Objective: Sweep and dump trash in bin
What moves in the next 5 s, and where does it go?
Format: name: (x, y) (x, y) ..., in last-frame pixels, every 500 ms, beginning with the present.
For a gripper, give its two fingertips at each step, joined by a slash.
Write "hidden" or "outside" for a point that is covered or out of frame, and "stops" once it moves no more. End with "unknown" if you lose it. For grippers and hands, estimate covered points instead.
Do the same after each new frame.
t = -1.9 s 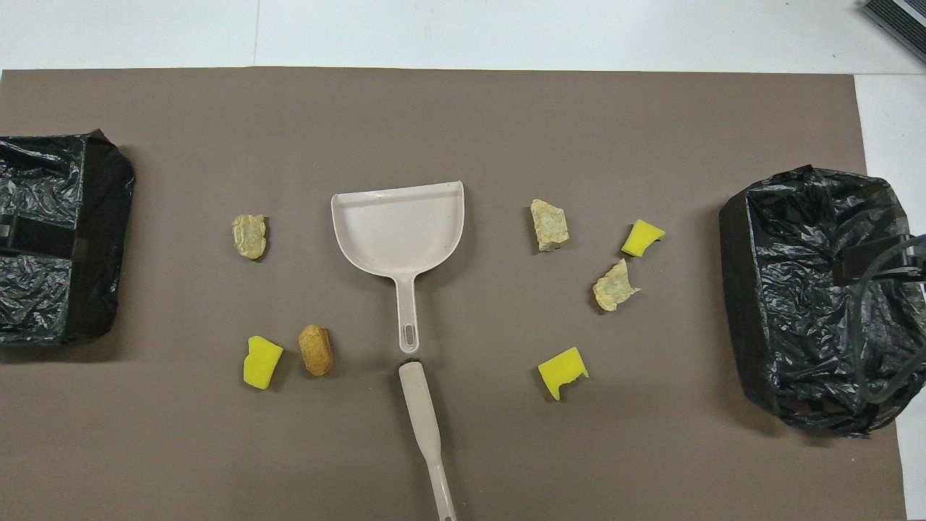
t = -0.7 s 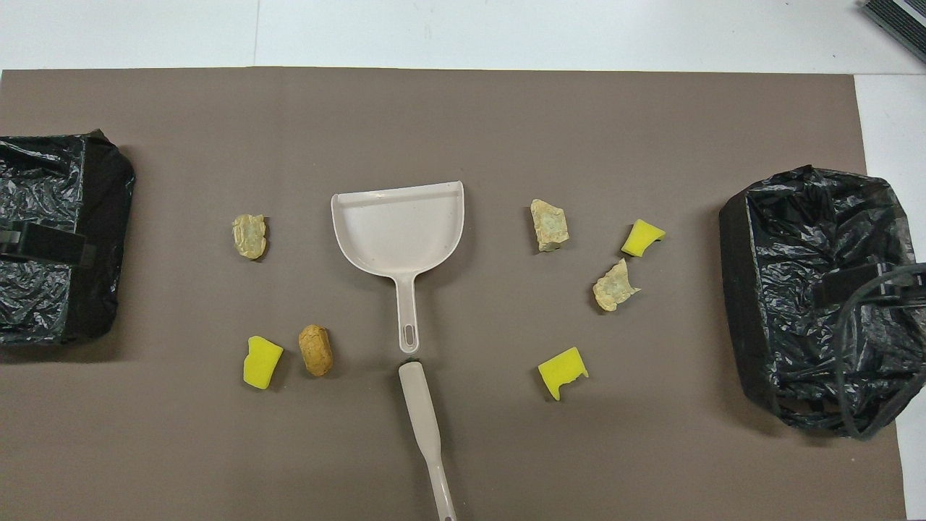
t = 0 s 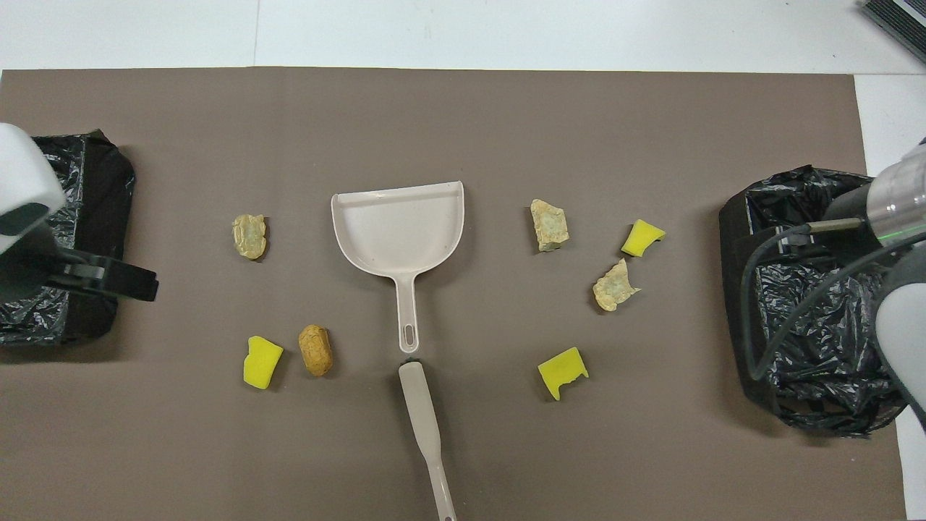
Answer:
beige dustpan: (399, 245) (399, 245) (399, 245) (399, 245) (399, 245) (398, 245) (400, 244) (401, 243) (405, 242) (407, 236) (413, 225)
beige hand brush: (427, 440) (427, 440) (427, 440) (427, 440) (431, 439) (379, 397) (326, 362) (240, 323) (189, 284) (195, 245) (201, 244)
robot's left gripper: (148, 288)/(65, 276) (334, 380)/(263, 368) (448, 468)/(386, 467) (474, 497)/(419, 498) (446, 496)/(429, 497) (379, 461)/(362, 458) (272, 393)/(255, 389) (204, 359)/(187, 355) (182, 337)/(165, 333) (176, 286)/(162, 278) (179, 308)/(167, 299)
robot's right gripper: (810, 256)/(737, 260) (724, 229)/(658, 235) (638, 244)/(575, 252) (564, 260)/(504, 266) (554, 264)/(494, 270) (548, 263)/(489, 268) (505, 278)/(447, 281) (447, 308)/(392, 311) (432, 302)/(406, 304) (430, 292)/(411, 295) (470, 280)/(453, 291)

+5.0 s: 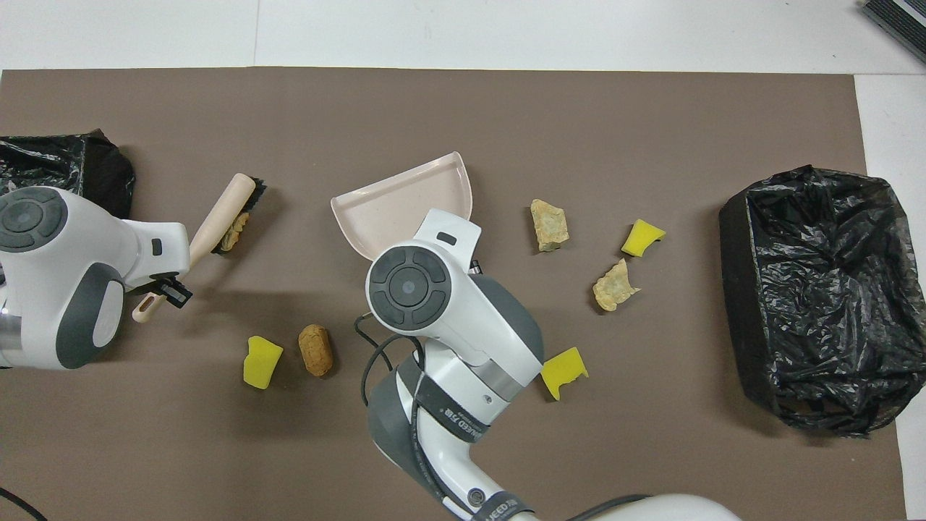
beige dustpan: (412, 224) (443, 267) (444, 285) (414, 308) (414, 318) (414, 318) (415, 319) (424, 323) (449, 308) (515, 270) (629, 240)
beige hand brush: (201, 243) (236, 303) (233, 325) (206, 365) (228, 379) (262, 355) (285, 351) (326, 353) (297, 326) (256, 310) (302, 358)
pale striped pastry piece: (231, 230) (280, 295) (284, 299) (284, 297) (284, 297) (286, 293) (310, 282) (369, 290) (414, 279) (475, 242) (584, 211)
yellow sponge piece: (262, 362) (262, 362) (262, 362) (262, 362) (262, 362) (291, 341) (320, 333) (387, 335) (438, 319) (505, 281) (618, 252)
brown oval nugget: (315, 350) (315, 350) (315, 350) (315, 350) (315, 350) (320, 347) (343, 349) (395, 364) (443, 355) (513, 319) (625, 293)
robot's left gripper: (179, 308)/(167, 299) (205, 358)/(194, 347) (199, 395)/(182, 387) (198, 449)/(178, 451) (252, 422)/(235, 426) (309, 394)/(293, 397) (373, 418)/(357, 417) (379, 425)/(361, 425) (302, 380)/(284, 381) (243, 359)/(222, 358) (334, 441)/(315, 440)
robot's right gripper: (469, 280)/(452, 291) (515, 286)/(505, 304) (507, 309)/(500, 328) (491, 316)/(488, 335) (492, 315)/(490, 334) (491, 316)/(489, 335) (495, 319)/(493, 338) (497, 320)/(495, 340) (527, 294)/(527, 314) (598, 246)/(599, 267) (764, 216)/(765, 237)

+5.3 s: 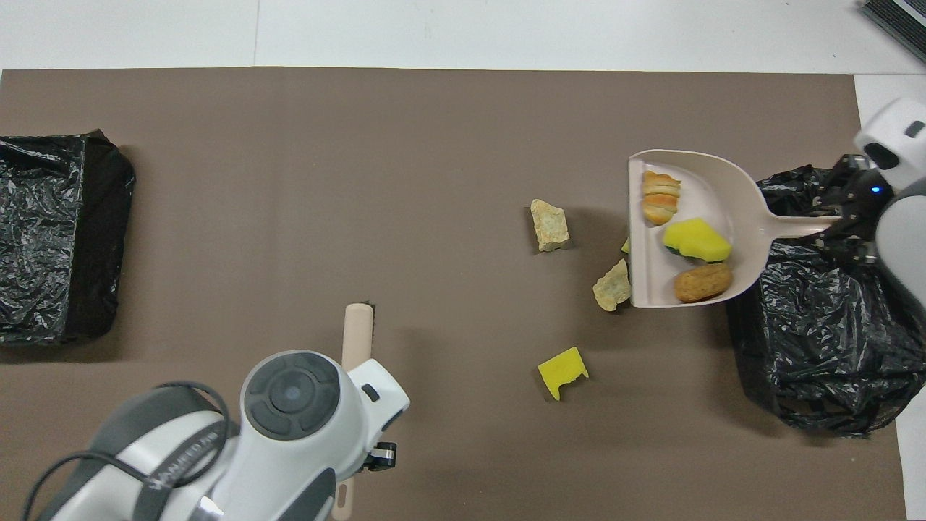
beige dustpan: (708, 227) (857, 278) (896, 291) (913, 293) (859, 264) (732, 221) (588, 194) (495, 202) (444, 216) (417, 232) (417, 233)
beige hand brush: (352, 404) (395, 440) (406, 452) (408, 461) stops
pale striped pastry piece: (660, 197) (809, 242) (818, 250) (781, 250) (781, 250) hidden hidden (781, 250) stops
yellow sponge piece: (696, 239) (834, 284) (835, 292) (786, 292) (786, 292) hidden hidden (786, 292) stops
brown oval nugget: (702, 282) (847, 326) (847, 331) (794, 326) (794, 326) (794, 326) hidden (794, 326) stops
robot's left gripper: (389, 482)/(372, 482) (409, 512)/(392, 512) (409, 514)/(391, 513) outside outside (396, 419)/(335, 421) (224, 311)/(151, 300) (126, 272)/(44, 252) (130, 257)/(48, 238) stops
robot's right gripper: (883, 226)/(886, 248) outside outside outside outside (826, 249)/(812, 268) (632, 254)/(613, 262) (503, 267)/(483, 268) (426, 287)/(407, 287) (447, 272)/(403, 269) (568, 203)/(506, 202)

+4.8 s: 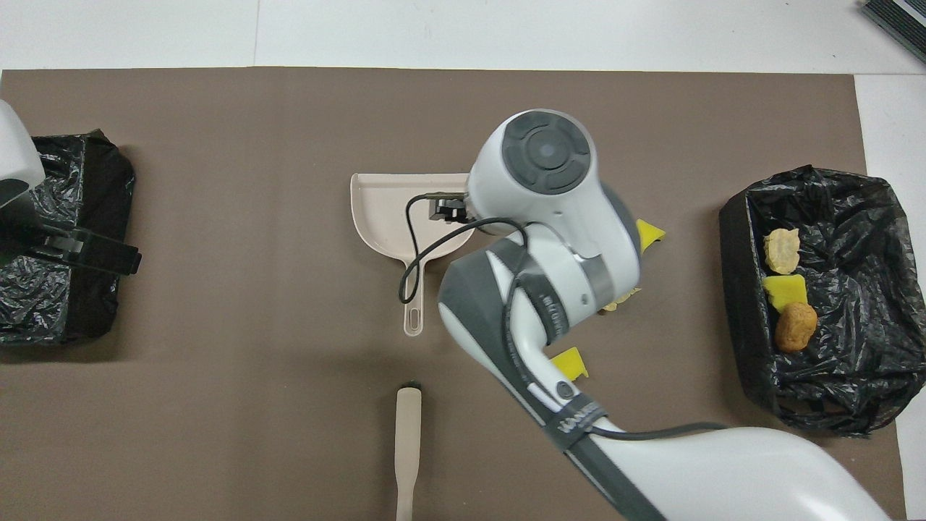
beige dustpan: (417, 233) (417, 233) (417, 233) (417, 233) (417, 233) (420, 232) (408, 229) (372, 224) (334, 223) stops
robot's left gripper: (130, 261)/(48, 242) (133, 262)/(51, 243) (259, 269)/(183, 251) (411, 282)/(349, 274) (442, 285)/(389, 280) (425, 287)/(405, 284) (387, 286)/(370, 278) (314, 264)/(303, 248) (261, 248)/(257, 230) (262, 258)/(256, 223) (269, 272)/(259, 229)
robot's right gripper: (523, 216)/(463, 213) (676, 186)/(609, 189) (847, 186)/(774, 189) outside/(846, 216) (913, 232)/(834, 231) outside/(848, 241) (925, 246)/(846, 244) (775, 264)/(701, 264) (627, 320)/(560, 315) (503, 402)/(443, 390) (450, 483)/(392, 471)

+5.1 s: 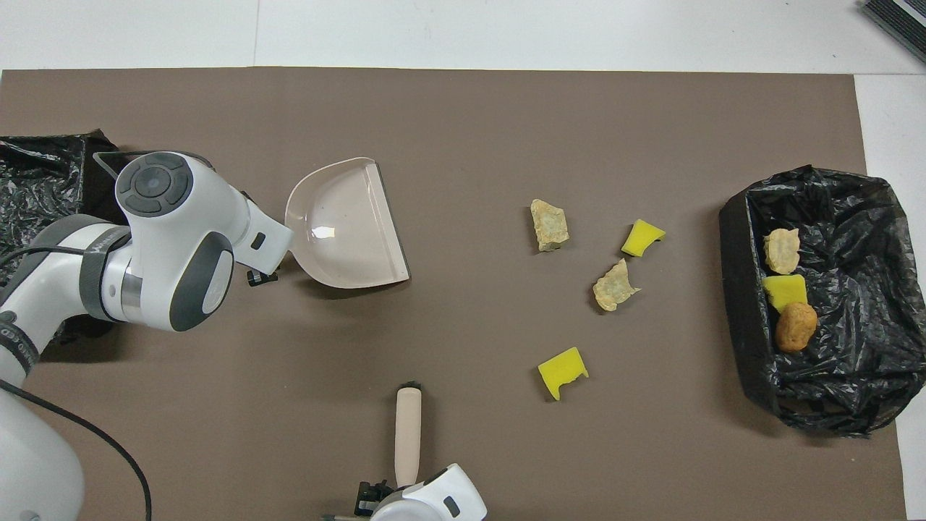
beige dustpan: (334, 227) (336, 228) (333, 227) (339, 237) (333, 237) (331, 236) (346, 237) (380, 238) (387, 242) (390, 251) (392, 261)
beige hand brush: (407, 460) (407, 460) (407, 460) (407, 458) (439, 407) (555, 294) (650, 263) (667, 287) (615, 294) (561, 294) (507, 293)
pale bread chunk: (548, 224) (548, 224) (548, 224) (548, 224) (548, 224) (548, 224) (548, 224) (548, 224) (548, 224) (527, 217) (500, 207)
small yellow sponge piece: (642, 237) (642, 237) (642, 237) (642, 237) (642, 237) (642, 237) (642, 237) (637, 239) (596, 247) (544, 245) (489, 241)
jagged pastry piece: (615, 287) (615, 287) (615, 287) (615, 287) (615, 287) (615, 287) (615, 287) (611, 288) (583, 295) (534, 297) (479, 298)
robot's left gripper: (272, 268)/(262, 230) (274, 256)/(269, 240) (266, 253)/(262, 235) (268, 259)/(265, 241) (264, 259)/(261, 241) (263, 258)/(259, 241) (275, 261)/(271, 244) (317, 260)/(313, 242) (324, 262)/(321, 245) (327, 275)/(326, 257) (327, 276)/(325, 259)
robot's right gripper: (447, 495)/(390, 484) (446, 508)/(390, 504) (434, 520)/(396, 519) (416, 506)/(401, 505) (451, 415)/(434, 413) (563, 328)/(546, 326) (673, 302)/(657, 301) (679, 324)/(663, 323) (604, 334)/(590, 332) (543, 329)/(529, 326) (484, 335)/(470, 332)

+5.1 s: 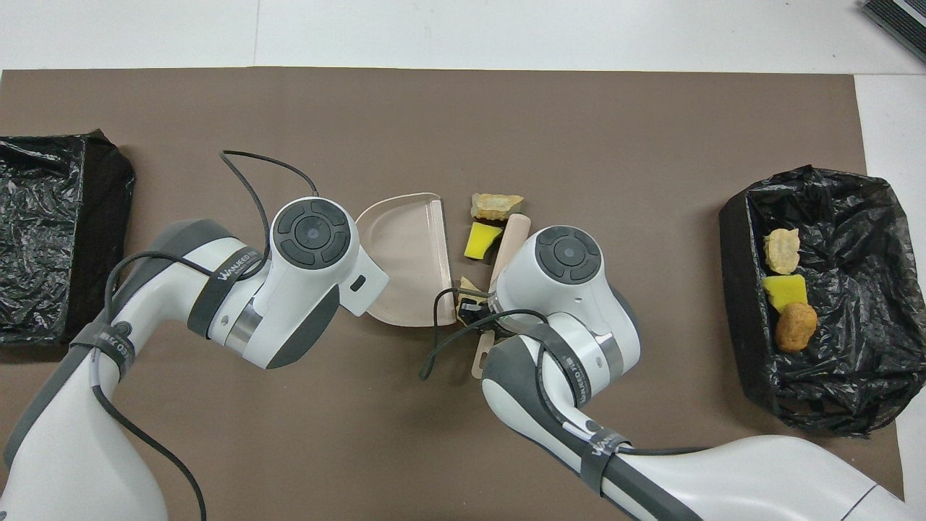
beige dustpan: (392, 262) (391, 262) (384, 259) (370, 250) stops
beige hand brush: (499, 292) (463, 304) (472, 300) (544, 376) (599, 434) (577, 423) (526, 389) (465, 335) (466, 315) (478, 303) (485, 297)
pale bread chunk: (496, 205) (470, 205) (462, 207) stops
small yellow sponge piece: (482, 240) (439, 249) (422, 247) (407, 235) (405, 233) (405, 233) (405, 233) (405, 234) (404, 226) (402, 215) (401, 210)
jagged pastry piece: (472, 298) (442, 303) (437, 304) (431, 295) (430, 294) (430, 294) (430, 294) (409, 285) (394, 280) (382, 275) (375, 272)
notched yellow sponge piece: hidden hidden hidden hidden (561, 372) (548, 369) (509, 345) (461, 287) (440, 269) (425, 258) (417, 252)
robot's left gripper: (326, 276)/(324, 259) (325, 276)/(323, 259) (314, 272)/(310, 255) (305, 270)/(301, 253) stops
robot's right gripper: (474, 340)/(460, 337) (458, 346)/(443, 344) (500, 351)/(483, 349) (556, 417)/(540, 416) (608, 489)/(592, 485) (580, 475)/(565, 470) (508, 418)/(494, 413) (448, 367)/(435, 359) (395, 361)/(382, 353) (450, 357)/(435, 352) (548, 308)/(533, 309)

